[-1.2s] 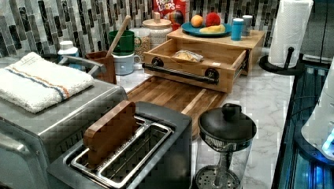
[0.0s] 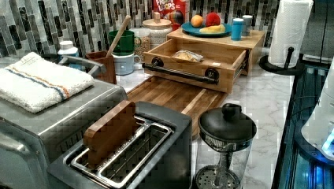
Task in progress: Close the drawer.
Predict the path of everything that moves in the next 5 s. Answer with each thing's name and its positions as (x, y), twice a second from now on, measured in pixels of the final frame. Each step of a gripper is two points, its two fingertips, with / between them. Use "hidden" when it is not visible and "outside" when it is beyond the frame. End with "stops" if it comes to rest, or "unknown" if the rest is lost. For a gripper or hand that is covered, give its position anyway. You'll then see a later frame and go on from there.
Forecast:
wooden drawer with black handle: (195, 63) (195, 63) (195, 63) (195, 63) (195, 63) (195, 63) (196, 62) (200, 60) (206, 55) (213, 50) (214, 49)
black robot gripper: outside (163, 14)/(165, 13) (155, 38)/(157, 38) (151, 62)/(153, 62) (158, 83)/(160, 83) (168, 83)/(170, 83) (175, 81)/(177, 81) (176, 76)/(178, 76) (184, 70)/(186, 70) (195, 61)/(198, 61) (197, 60)/(200, 60)

